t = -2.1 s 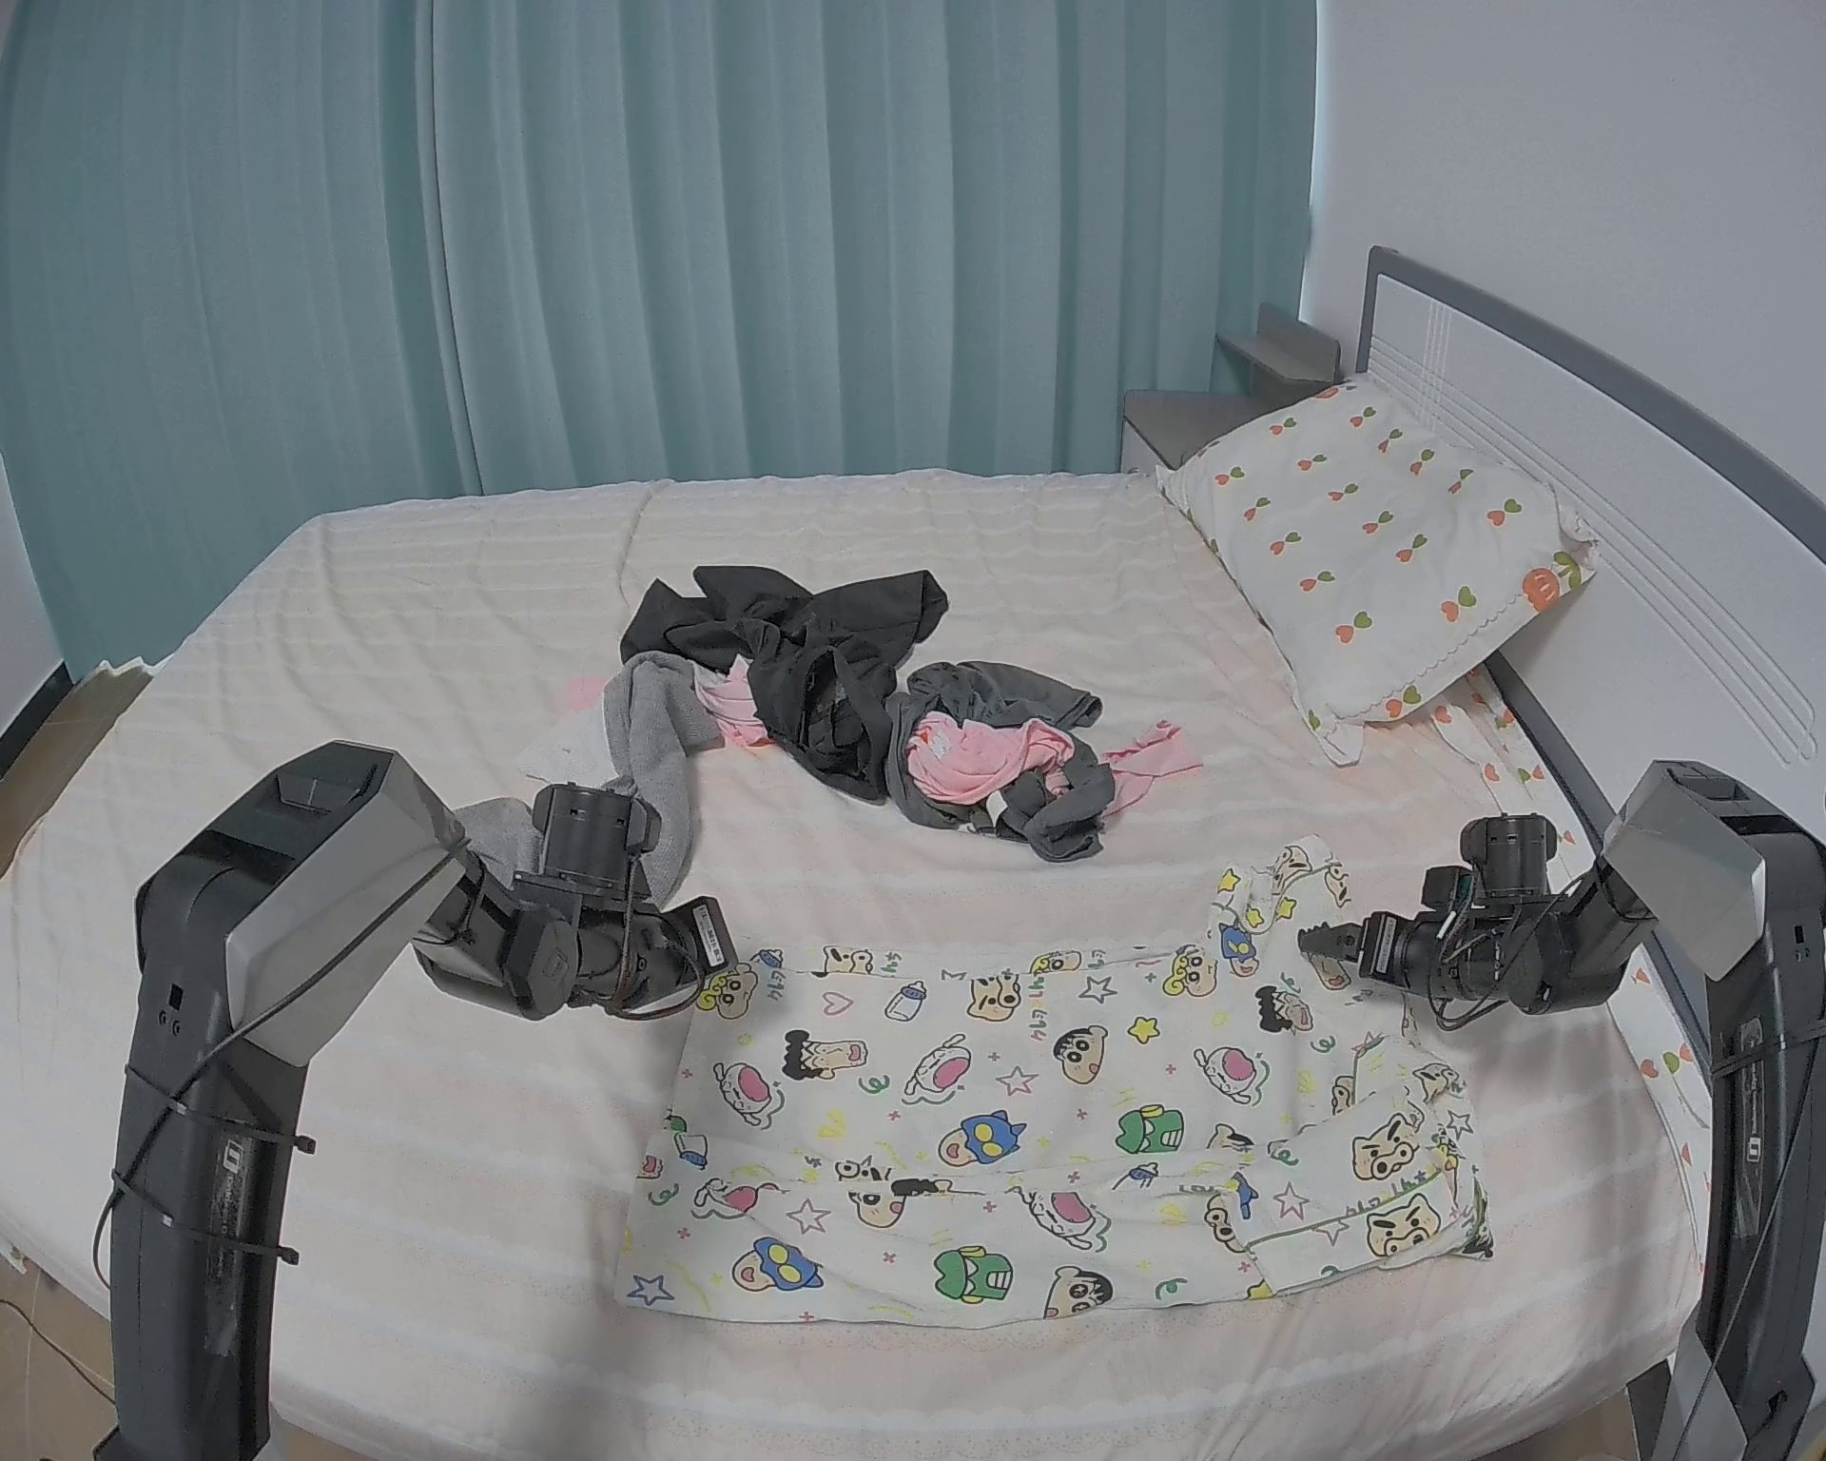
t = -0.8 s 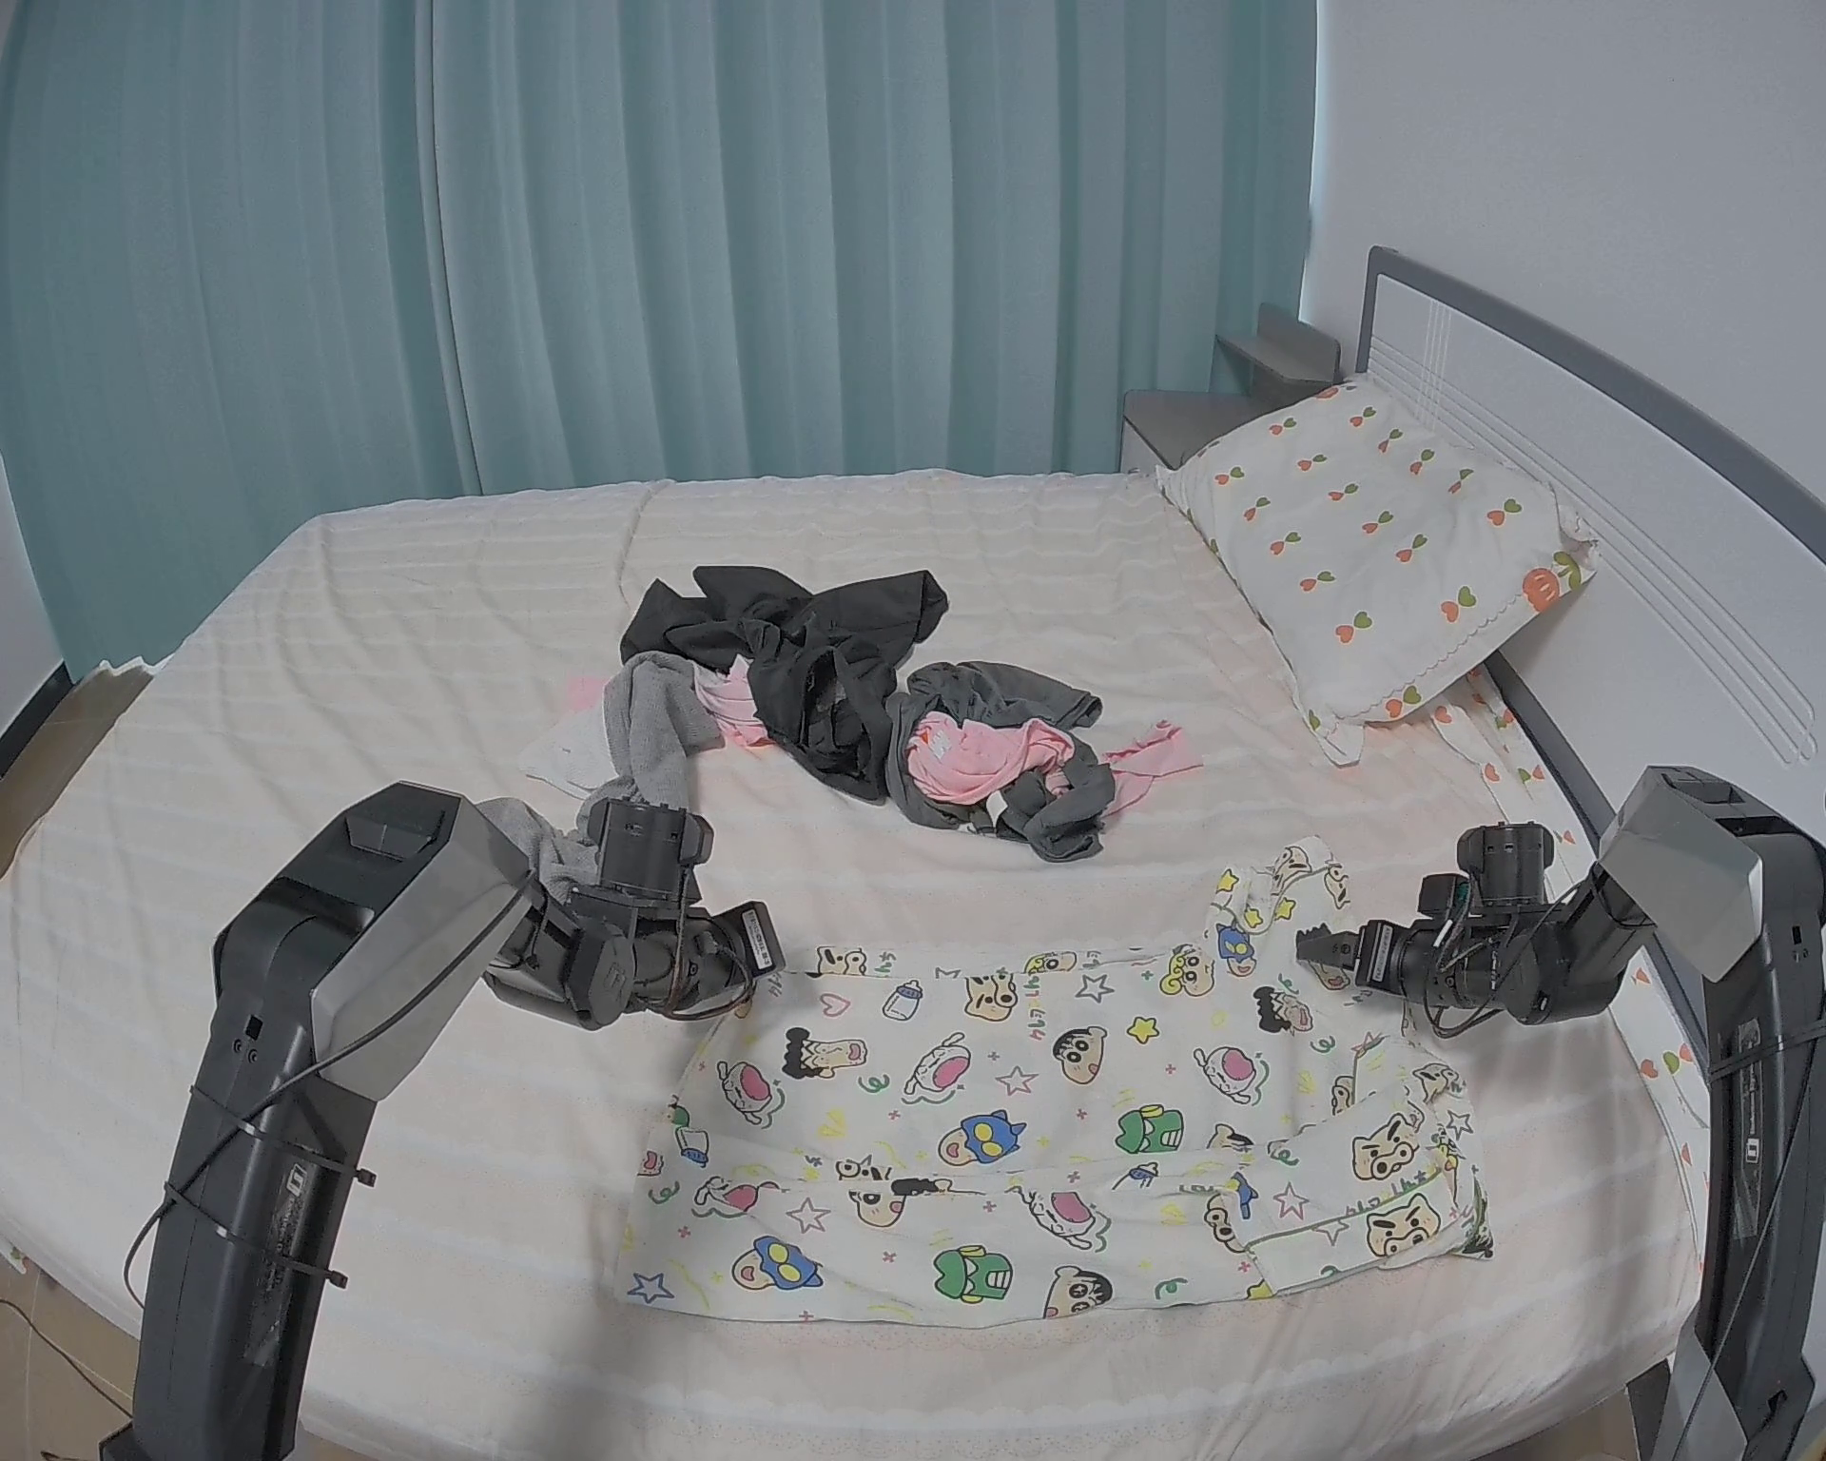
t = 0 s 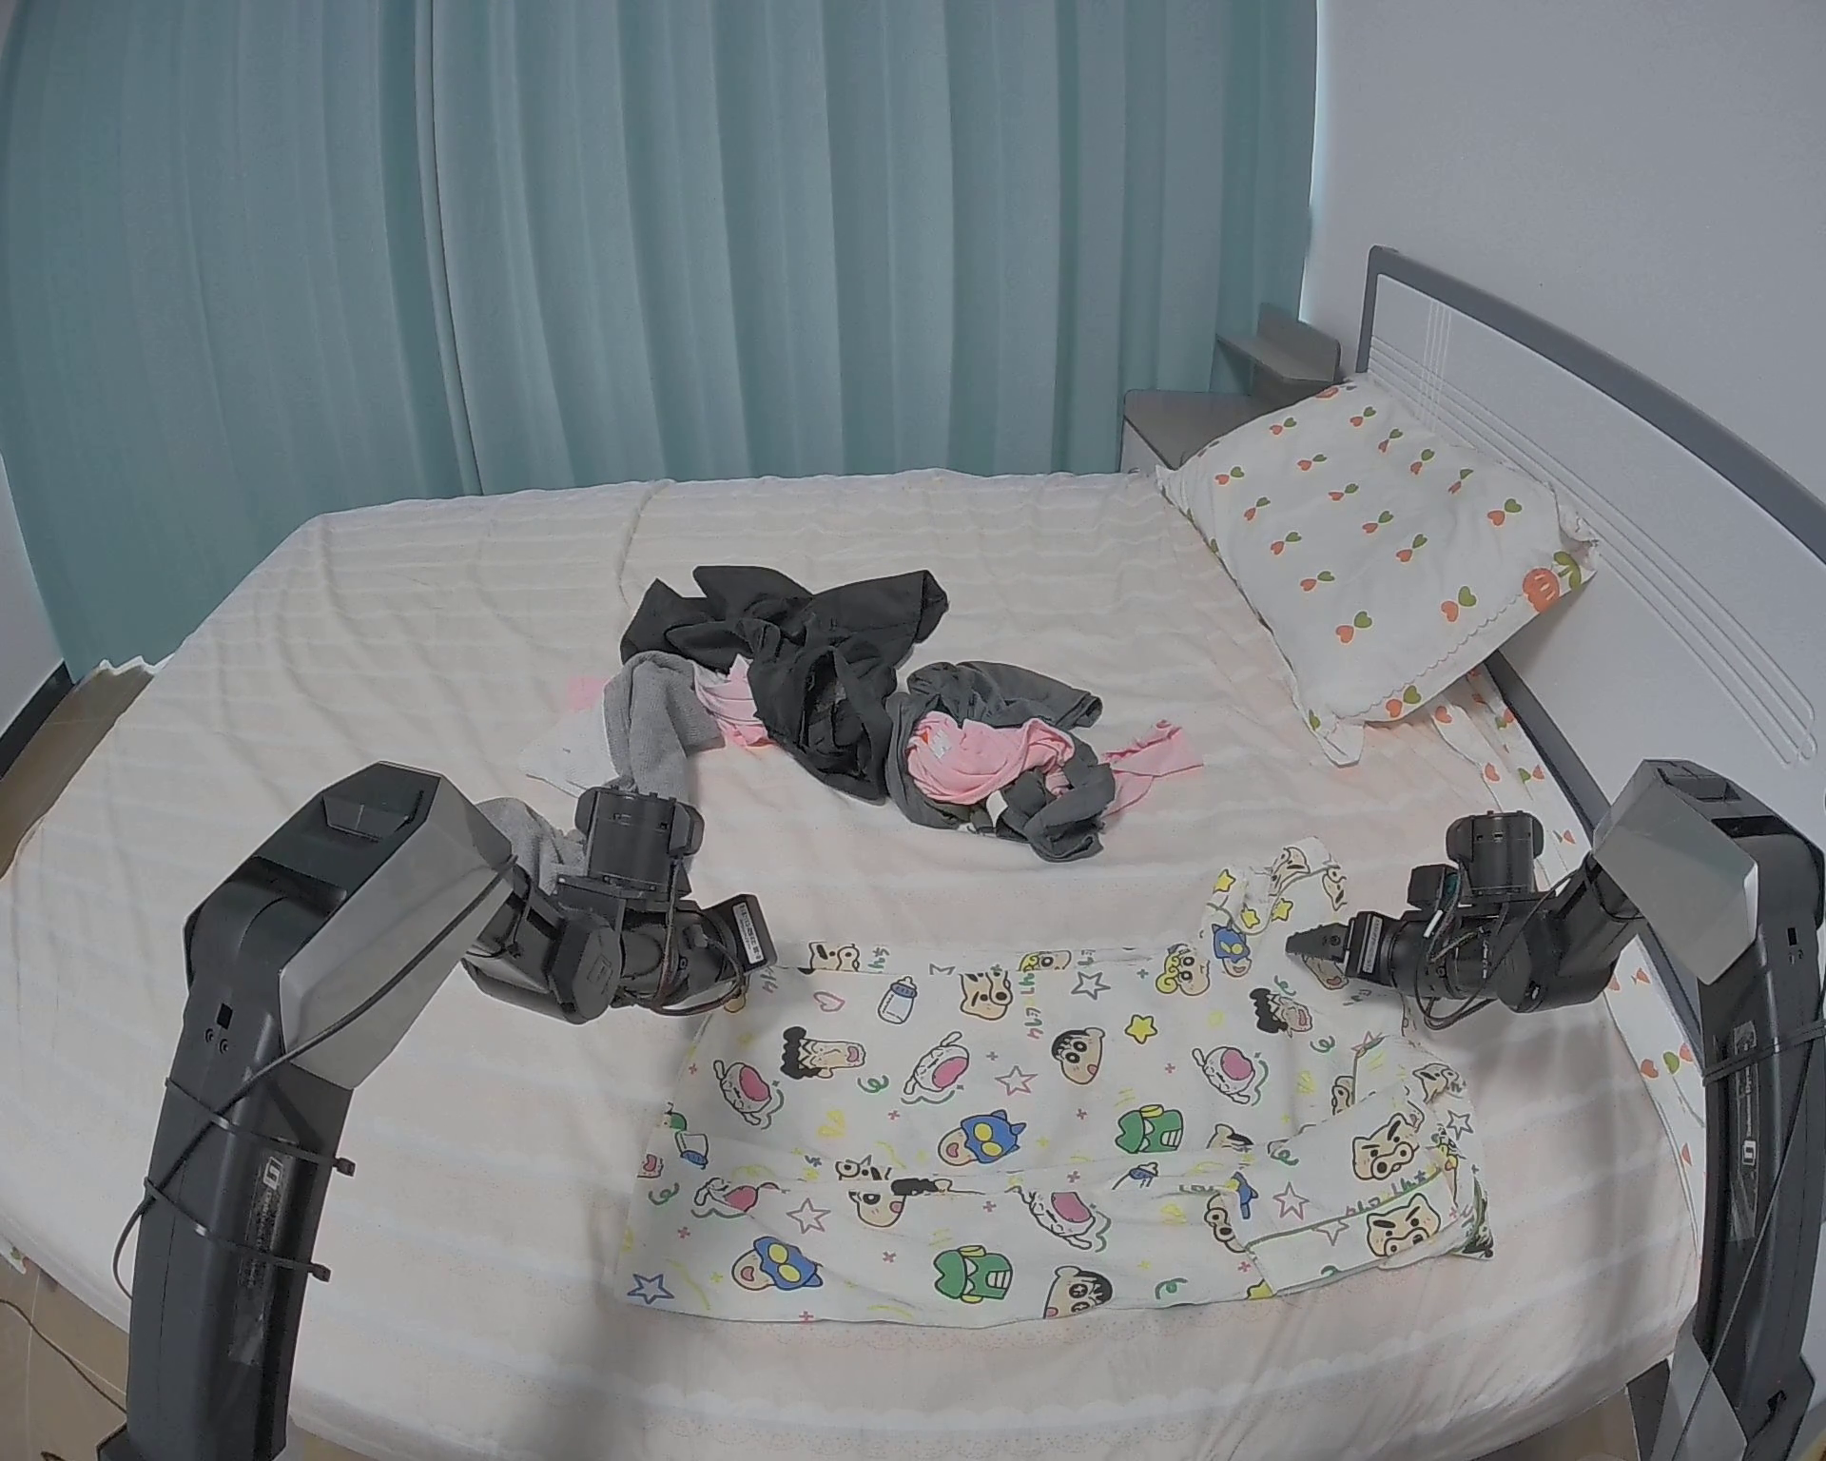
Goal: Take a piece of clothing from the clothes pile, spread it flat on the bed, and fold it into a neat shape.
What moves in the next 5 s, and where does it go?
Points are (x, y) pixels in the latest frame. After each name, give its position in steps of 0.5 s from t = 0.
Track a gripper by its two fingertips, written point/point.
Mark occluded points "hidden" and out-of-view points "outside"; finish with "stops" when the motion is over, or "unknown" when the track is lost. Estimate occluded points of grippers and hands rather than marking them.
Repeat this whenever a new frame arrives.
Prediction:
white cartoon-print shirt: (1061, 1116) (1061, 1113) (1061, 1110) (1061, 1114) (1061, 1124) (1067, 1156) (1067, 1159) (1067, 1159) (1064, 1153) (1061, 1147) (1057, 1140)
robot's left gripper: (748, 953)/(753, 951) (739, 951)/(744, 949) (722, 931)/(728, 929) (716, 930)/(721, 928) (691, 974)/(697, 972) (691, 1041)/(696, 1039) (692, 1042)/(698, 1041) (692, 1041)/(698, 1040) (692, 1041)/(697, 1039) (680, 993)/(686, 991) (676, 923)/(681, 921)
robot's right gripper: (1291, 945)/(1364, 968) (1321, 954)/(1324, 955) (1350, 931)/(1353, 932) (1361, 917)/(1364, 918) (1375, 954)/(1378, 954) (1388, 991)/(1391, 990) (1336, 994)/(1370, 996) (1299, 1003)/(1357, 1008) (1326, 1003)/(1334, 1004) (1359, 957)/(1361, 957) (1367, 922)/(1369, 923)

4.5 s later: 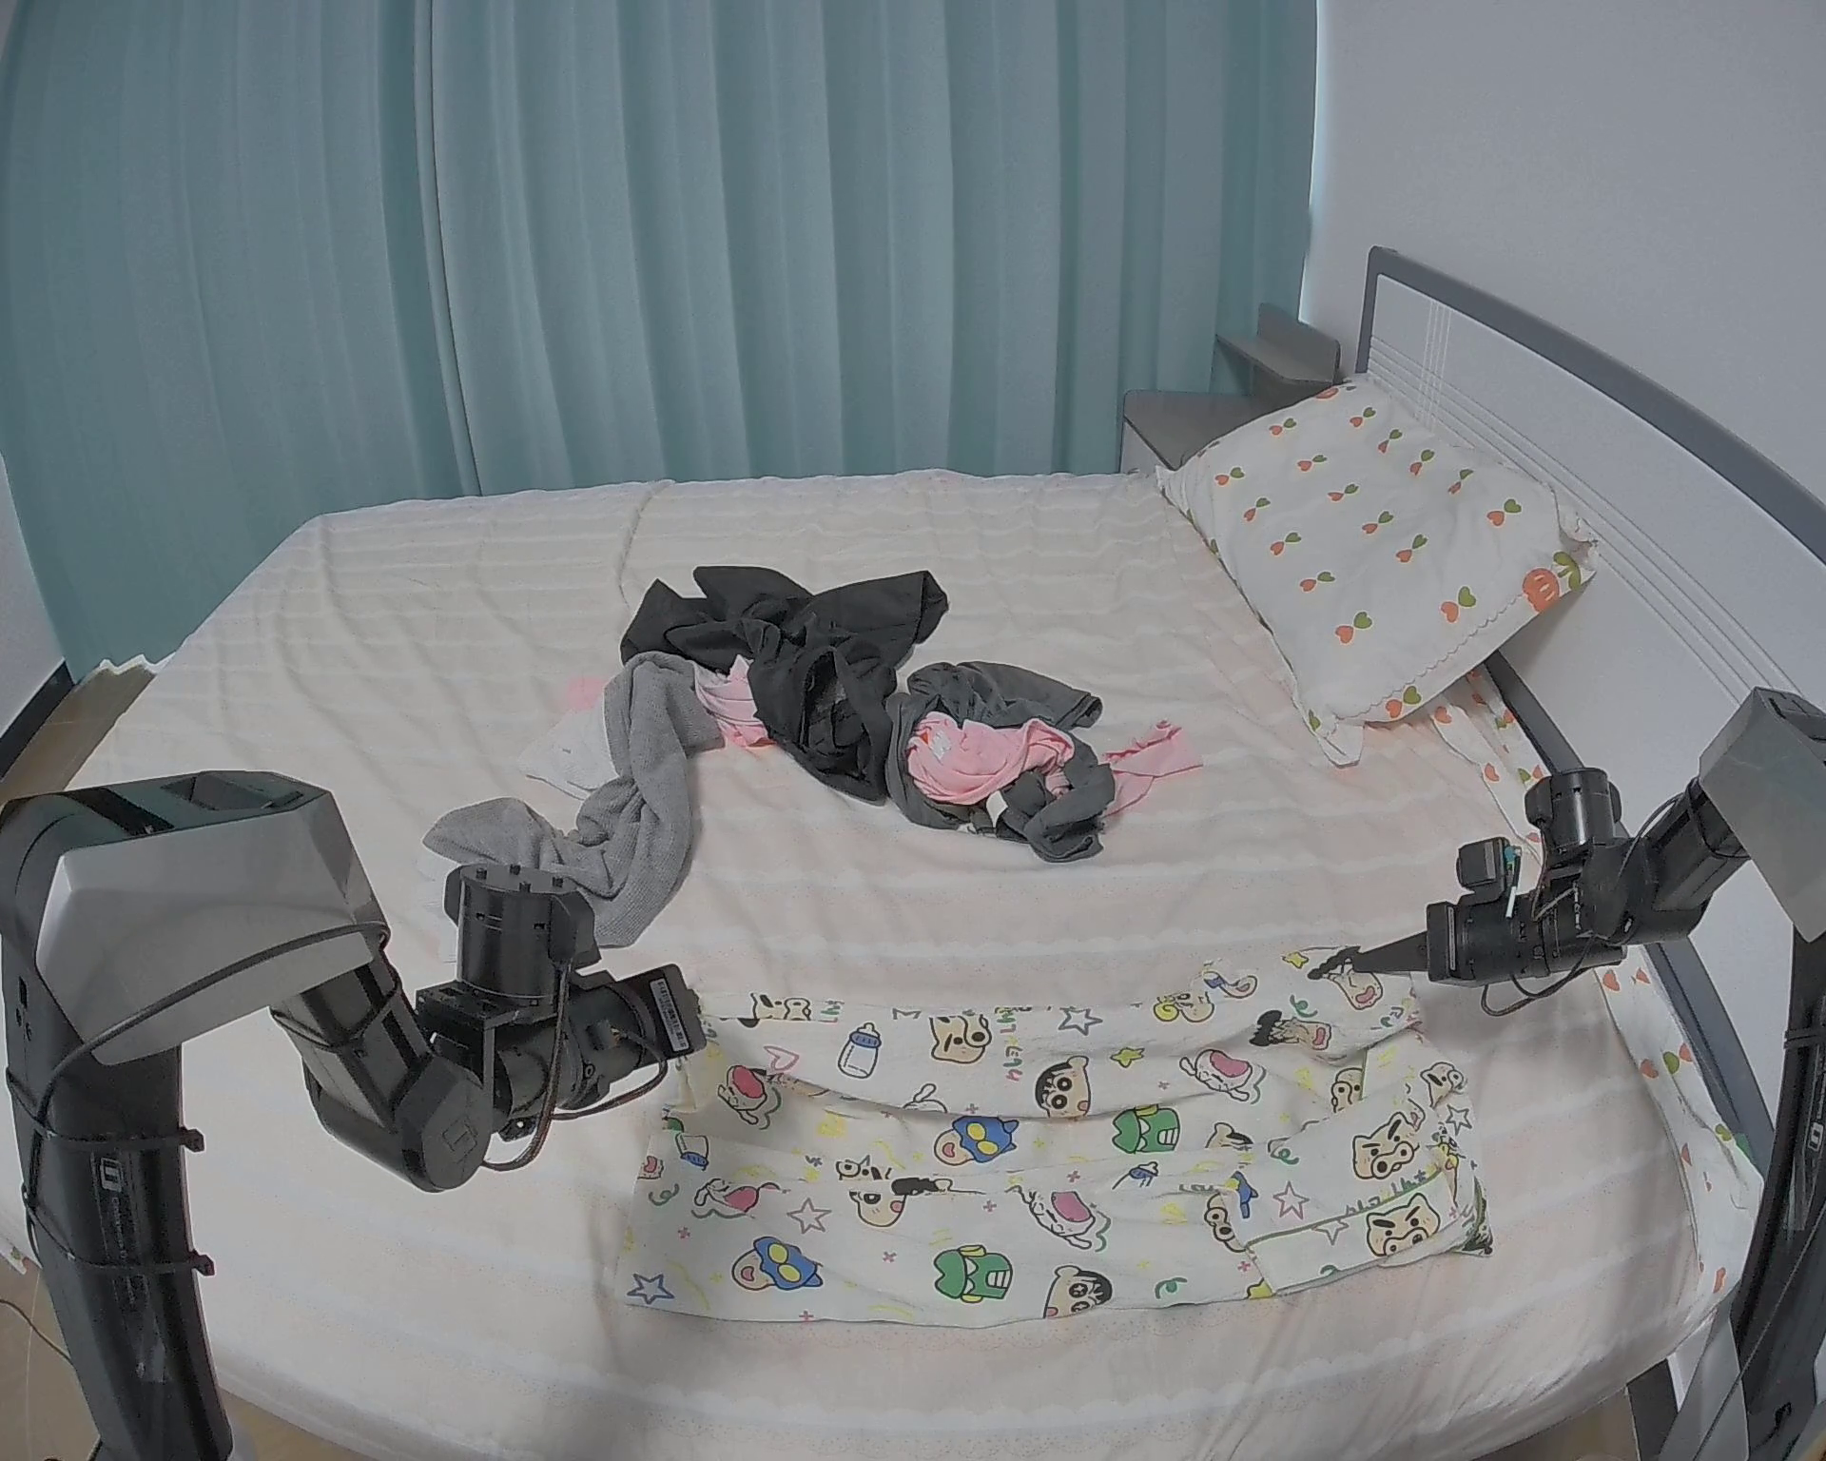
white cartoon-print shirt: (1061, 1147) (1057, 1140) (1053, 1133) (1064, 1181) stops
robot's left gripper: (680, 993)/(686, 991) (676, 923)/(681, 921) (663, 963)/(669, 961) (675, 1085)/(682, 1083) (624, 1162)/(728, 1143) (555, 1144)/(640, 1064) (501, 1121)/(528, 998) (508, 1157)/(533, 1037) (522, 1192)/(570, 1089) (570, 1165)/(668, 1119) (593, 1176)/(719, 1161)
robot's right gripper: (1359, 957)/(1361, 957) (1367, 922)/(1369, 923) (1376, 950)/(1378, 951) (1390, 1035)/(1392, 1035) (1378, 1096)/(1424, 1097) (1438, 1019)/(1485, 1036) (1303, 986)/(1369, 1008) (1253, 1060)/(1333, 1081) (1294, 1032)/(1372, 1065) (1316, 925)/(1382, 973) (1313, 936)/(1378, 983)

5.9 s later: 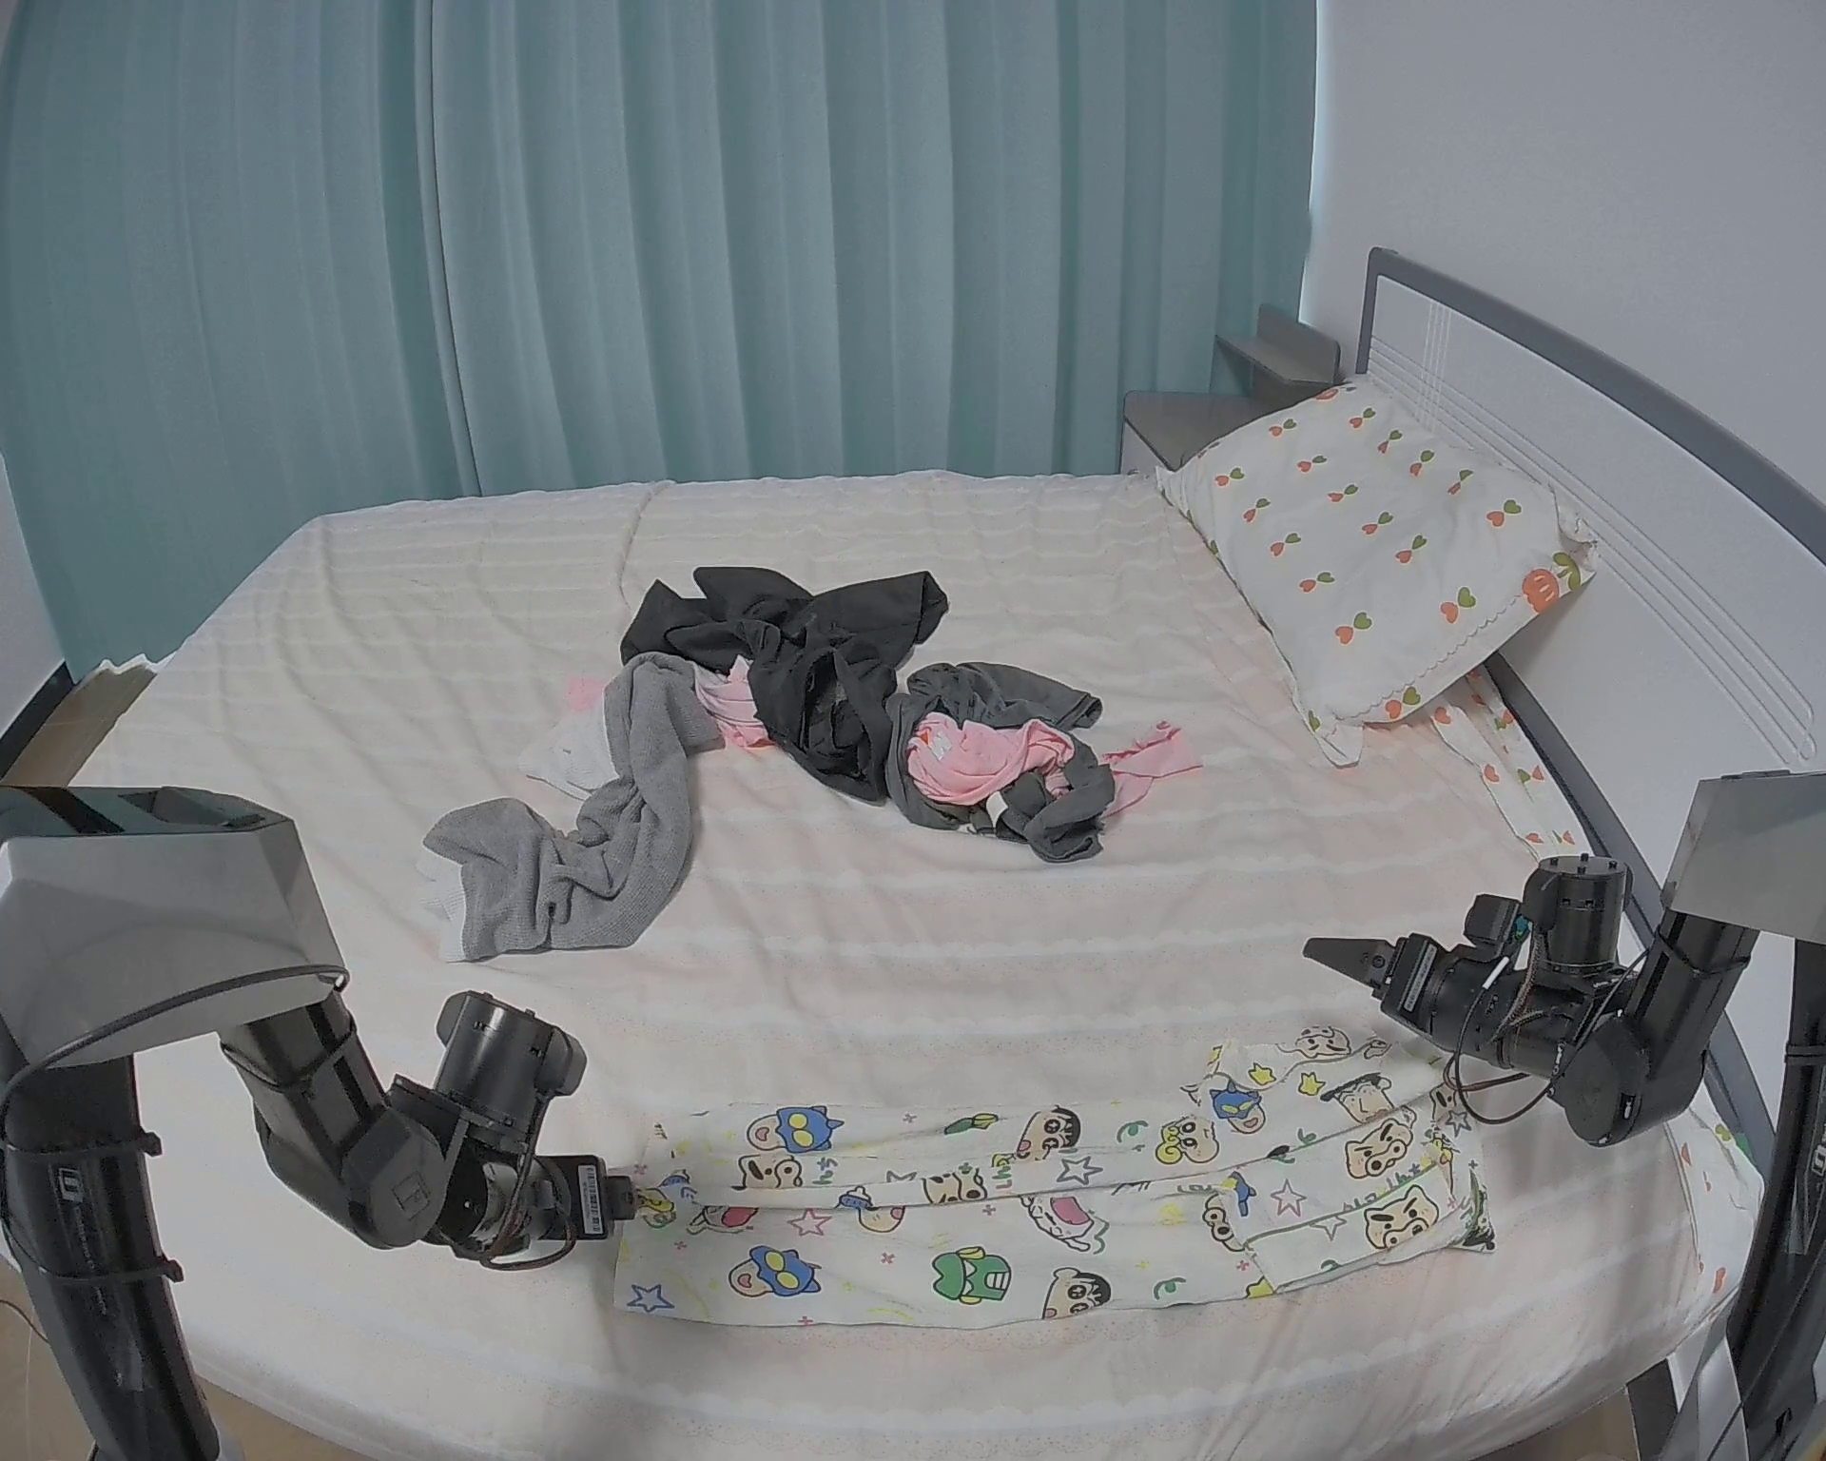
white cartoon-print shirt: (1061, 1198) (1064, 1198) (1066, 1198) (1067, 1198) (1064, 1198) (1055, 1198) (980, 1189) (836, 1173) (709, 1160) (621, 1151) (690, 1155)
robot's left gripper: (491, 1194)/(623, 1193) (525, 1152)/(651, 1124) (597, 1166)/(725, 1148) (628, 1184)/(758, 1176) (668, 1187)/(723, 1187) (683, 1189)/(692, 1189) (582, 1140)/(591, 1138) (431, 1093)/(438, 1091) (251, 1042)/(257, 1038) (265, 983)/(272, 978) (551, 948)/(560, 944)
robot's right gripper: (1311, 947)/(1376, 991) (1311, 947)/(1377, 991) (1312, 943)/(1378, 986) (1314, 941)/(1380, 983) (1315, 938)/(1380, 981) (1318, 934)/(1383, 977) (1325, 912)/(1388, 956) stops

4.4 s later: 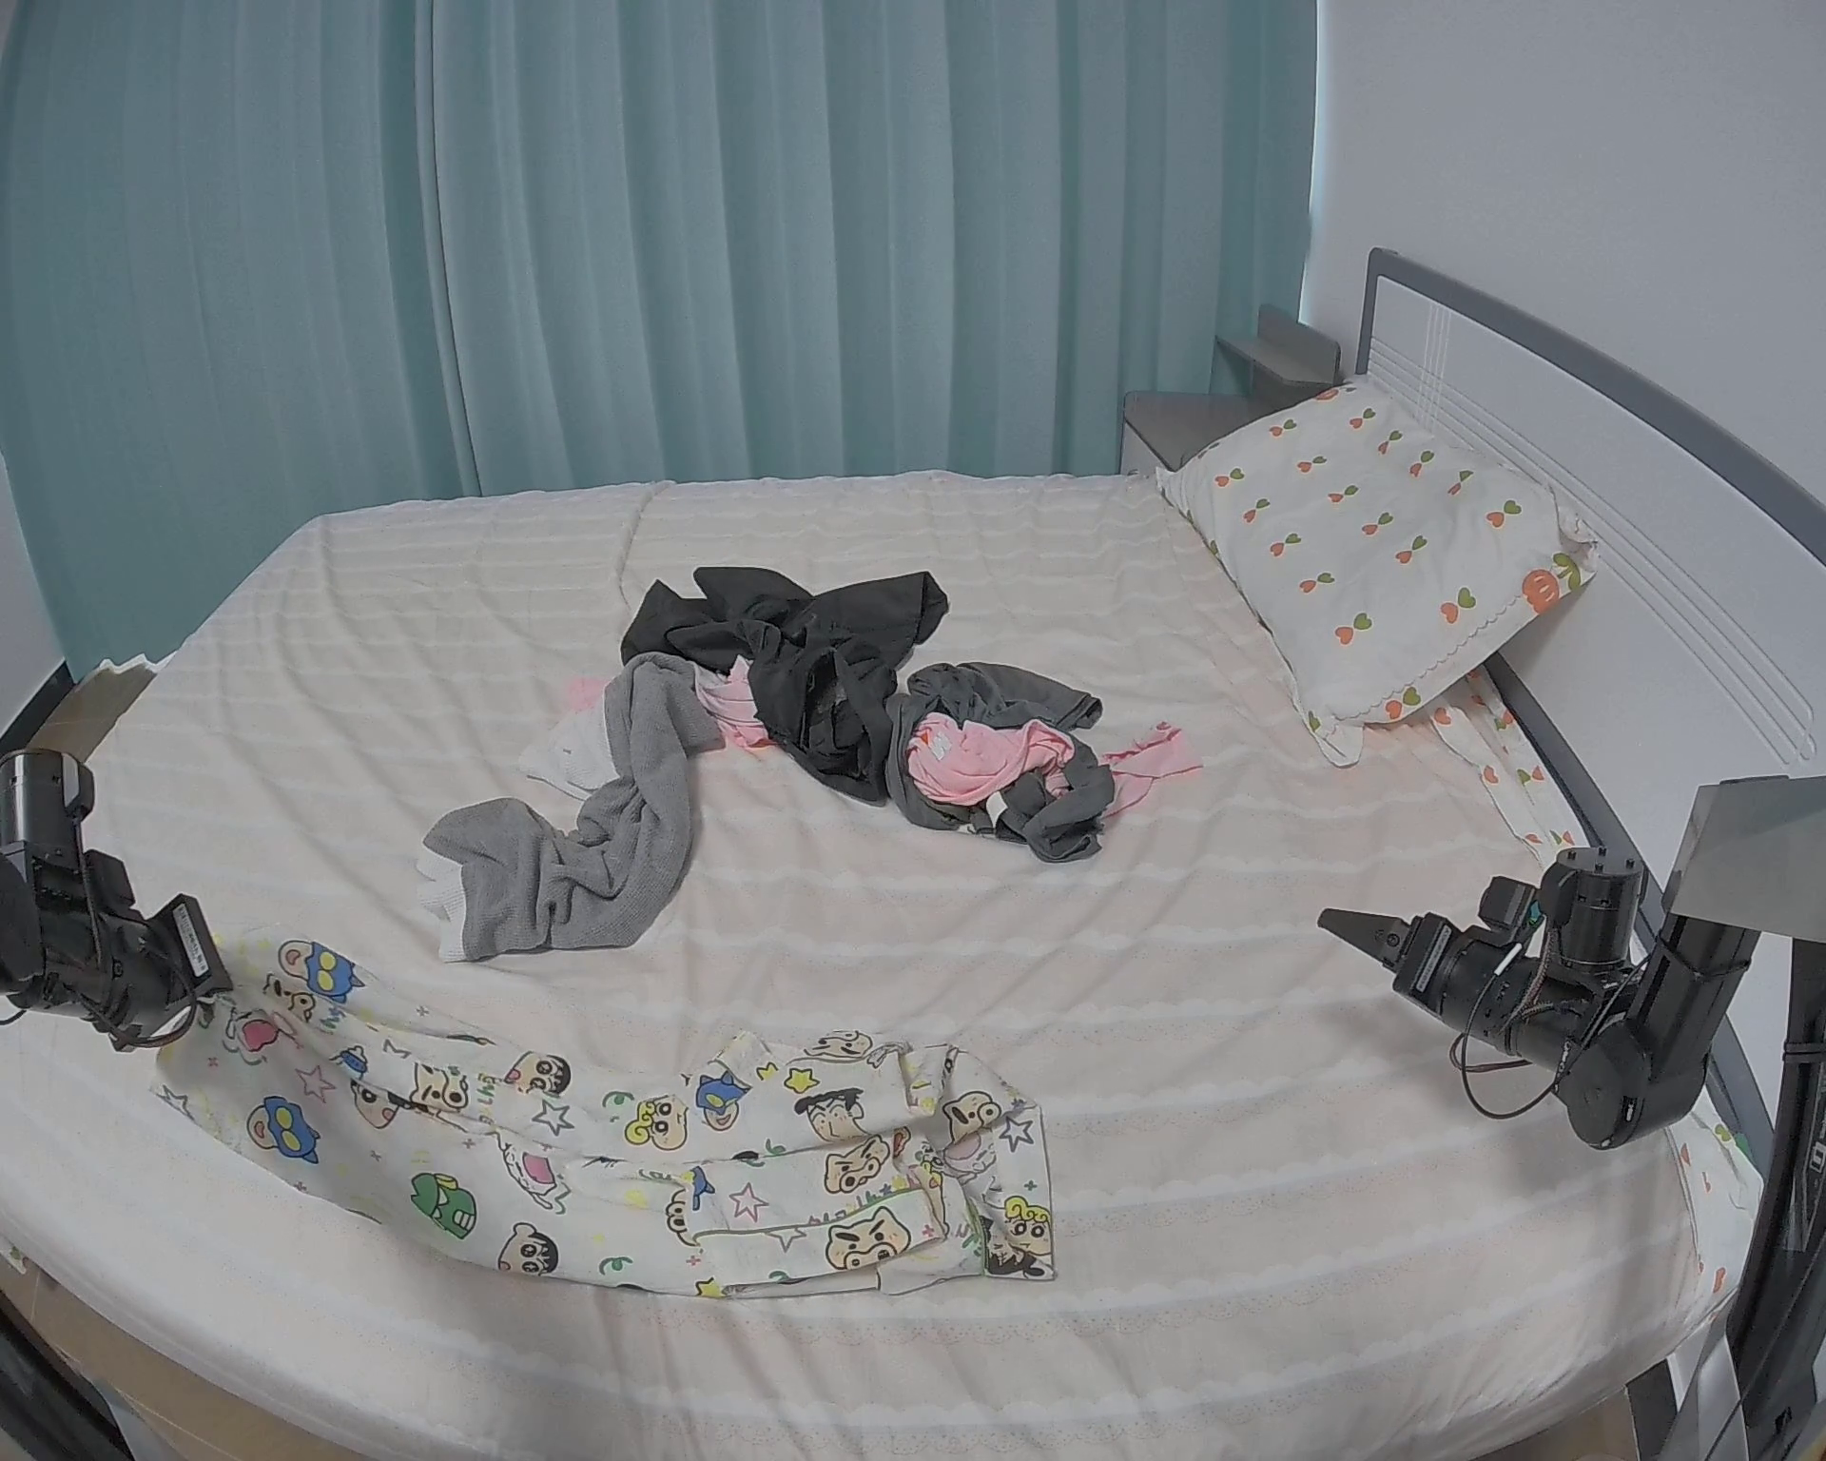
white cartoon-print shirt: (608, 1150) (676, 1154) (744, 1158) (801, 1159) (812, 1148) (823, 1137) (829, 1124) (873, 1119) (944, 1127) (973, 1135) (973, 1139)
robot's left gripper: (238, 990)/(244, 985) (482, 954)/(491, 950) (785, 984)/(794, 980) (835, 1047)/(878, 1027) (756, 1088)/(884, 1024) (647, 1103)/(747, 1015) (614, 1106)/(674, 991) (603, 1111)/(662, 996) (607, 1125)/(666, 1012) (597, 1131)/(640, 1022) (593, 1141)/(634, 1034)
robot's right gripper: (1325, 918)/(1387, 961) (1325, 918)/(1387, 962) (1324, 918)/(1387, 961) (1322, 922)/(1385, 964) (1320, 928)/(1383, 970) (1314, 933)/(1377, 974) (1266, 957)/(1334, 991) (1242, 966)/(1312, 998) (1182, 1000)/(1257, 1026) (1133, 1104)/(1219, 1101) (1082, 1142)/(1161, 1130)

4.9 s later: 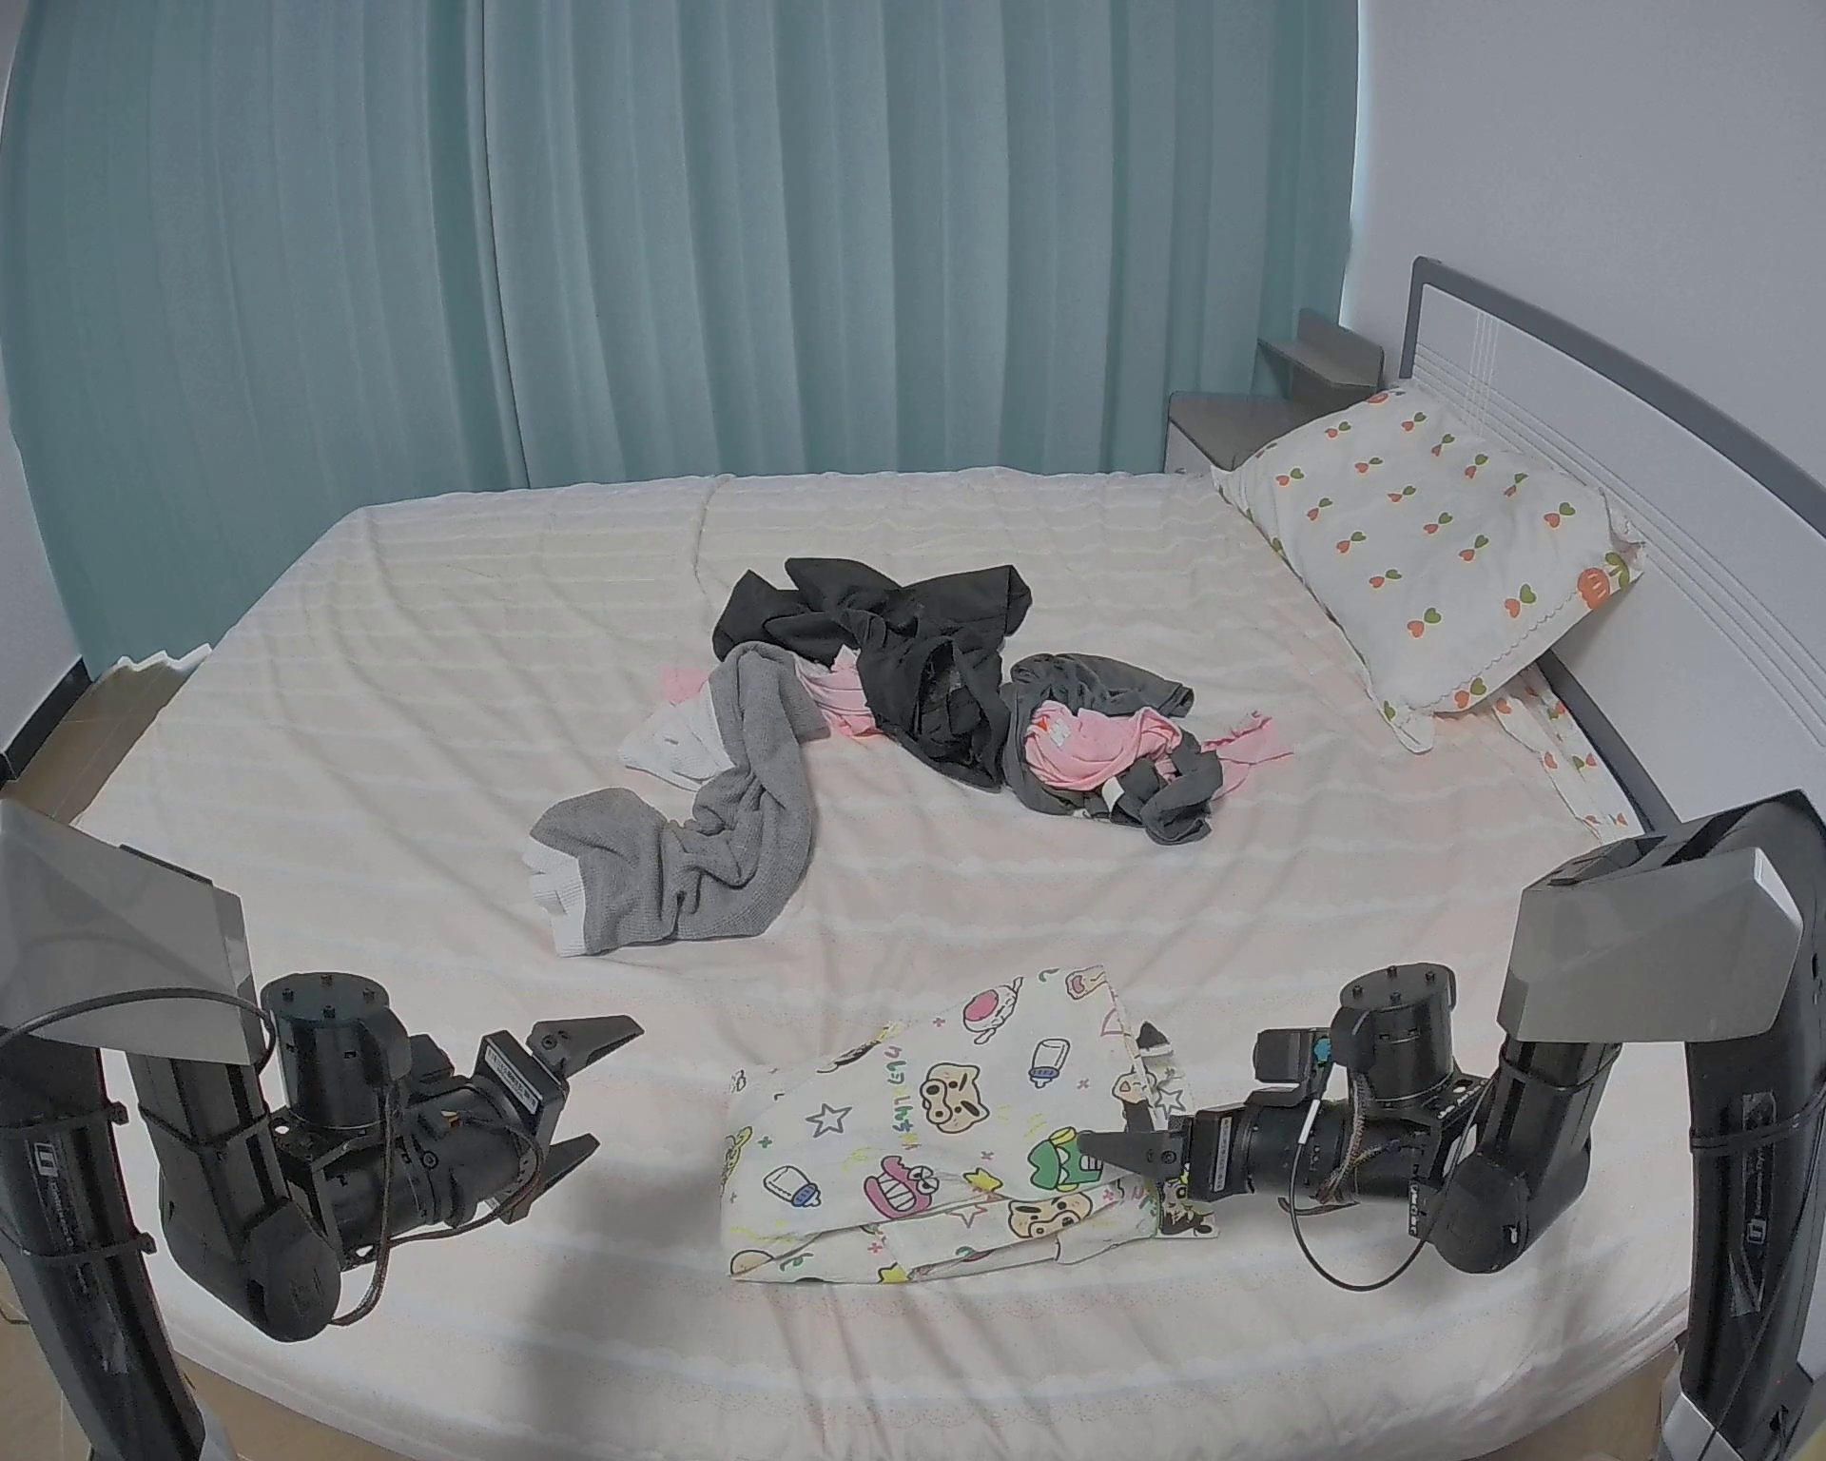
robot's right gripper: (1081, 1138)/(1170, 1124) (1125, 1145)/(1130, 1145) (1165, 1156)/(1169, 1155) (1193, 1193)/(1197, 1192) (1208, 1219)/(1212, 1218) (1161, 1192)/(1256, 1168) (1120, 1008)/(1214, 1015) (1091, 1012)/(1179, 1033) (1108, 997)/(1124, 1003) (1170, 971)/(1174, 973) (1172, 995)/(1176, 997)

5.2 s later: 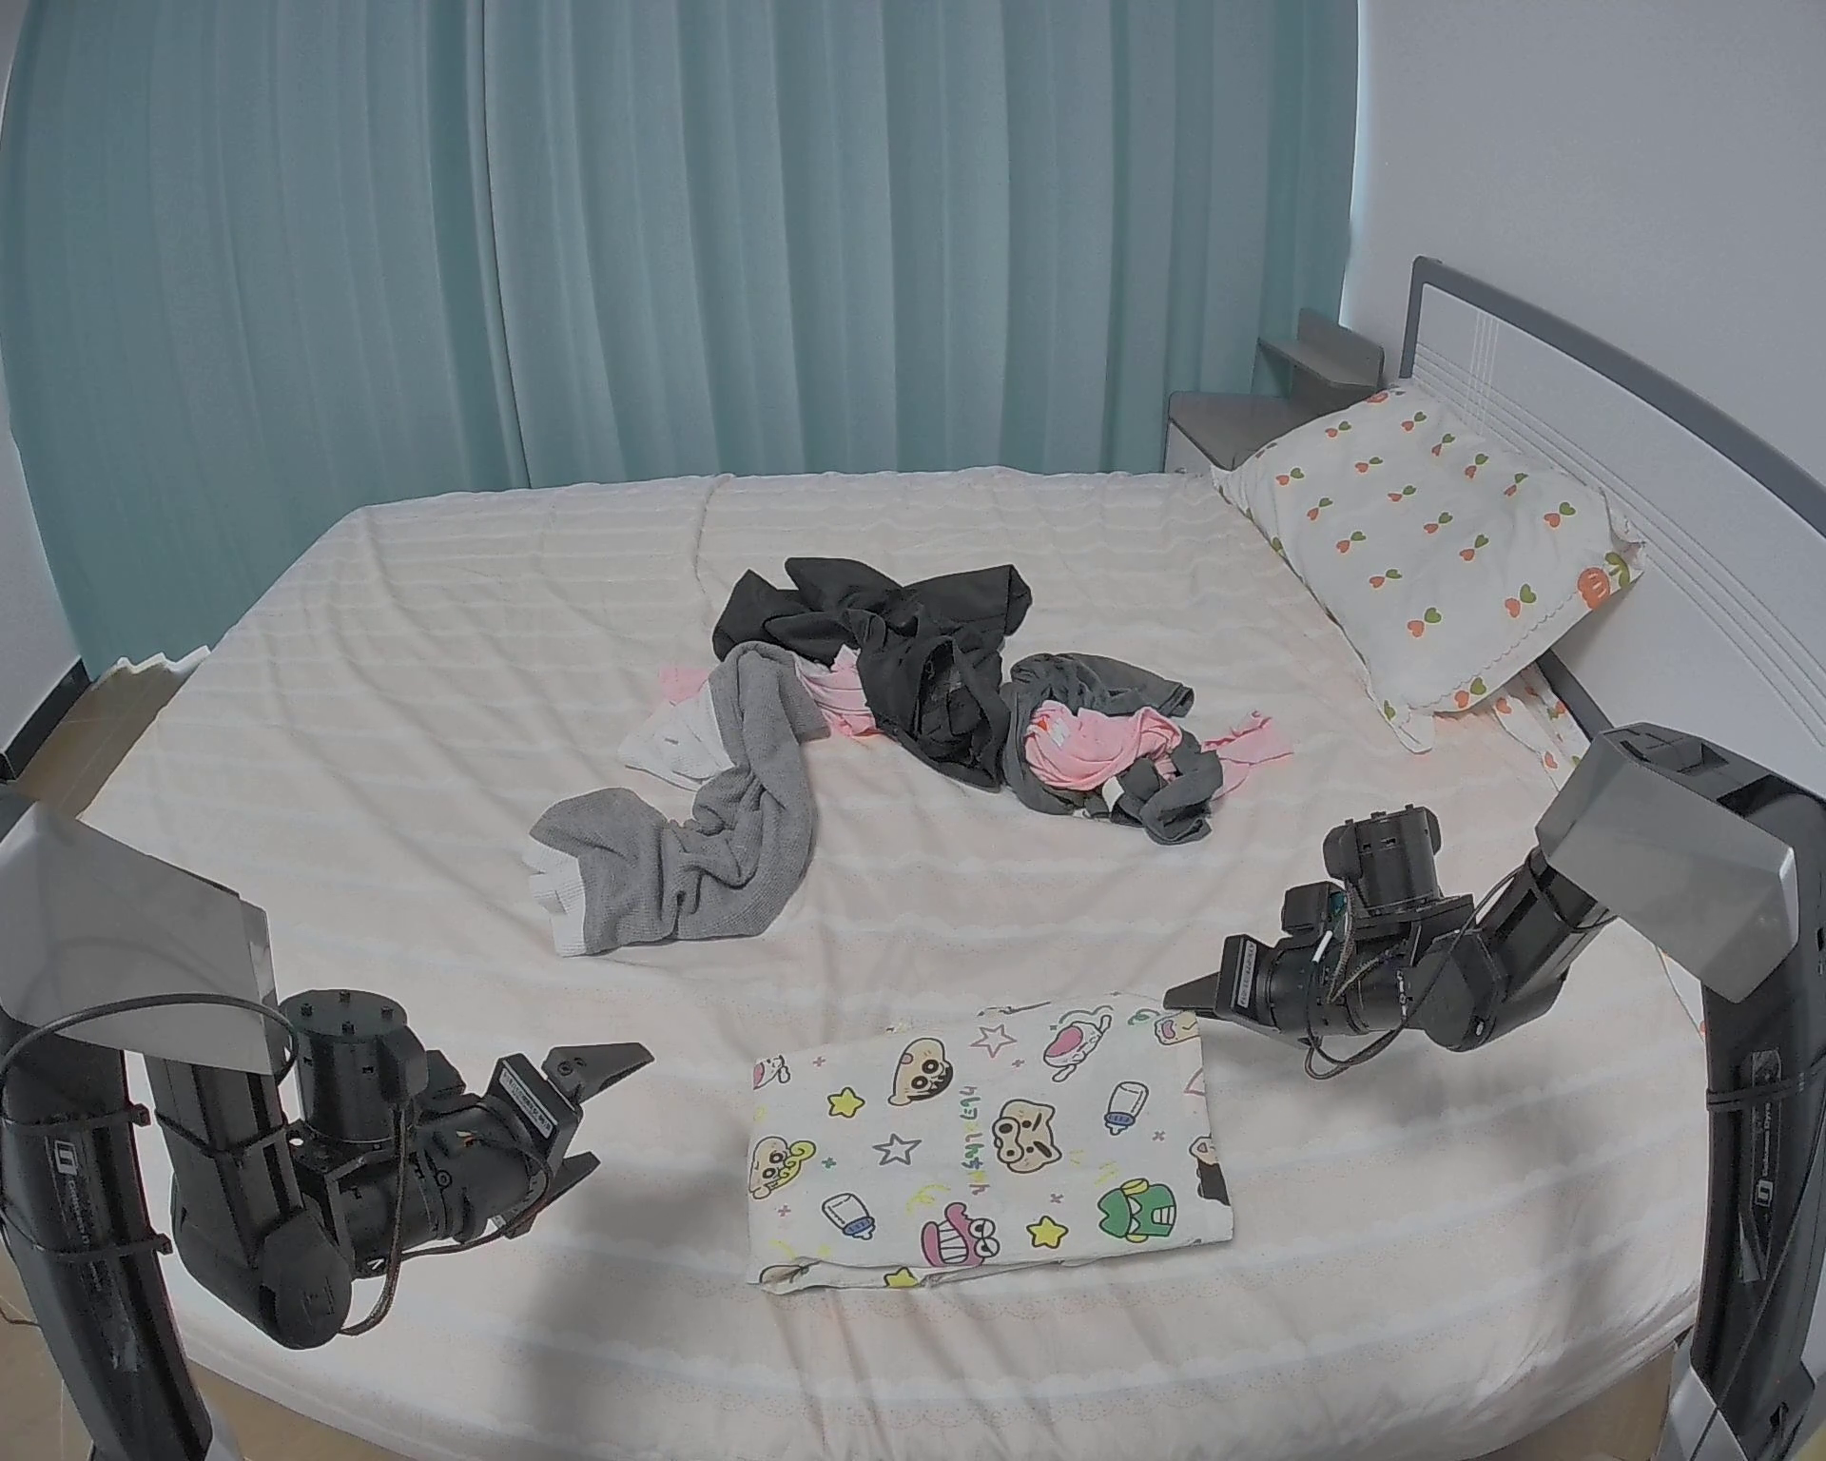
white cartoon-print shirt: (993, 1141) (993, 1141) (993, 1141) (993, 1141) (993, 1141) (993, 1141) (989, 1134) (986, 1125) (981, 1123) (968, 1129) (948, 1138)
robot's left gripper: (593, 1157)/(644, 1058) (666, 1126)/(752, 1058) (730, 1190)/(843, 1158) (727, 1166)/(842, 1139) (753, 1161)/(871, 1139) (807, 1152)/(862, 1143) (827, 1128)/(834, 1125) (821, 1088)/(828, 1085) (812, 1088)/(819, 1085) (803, 1098)/(810, 1095) (790, 1104)/(797, 1101)
robot's right gripper: (1165, 994)/(1199, 1008) (1163, 1035)/(1253, 1061) (1164, 1065)/(1252, 1076) (1146, 1076)/(1235, 1079) (1129, 1111)/(1219, 1110) (1095, 1117)/(1178, 1121) (1125, 1095)/(1130, 1096) (1128, 1079)/(1133, 1080) (1124, 1078)/(1129, 1079) (1112, 1085)/(1117, 1085) (1076, 1105)/(1081, 1106)

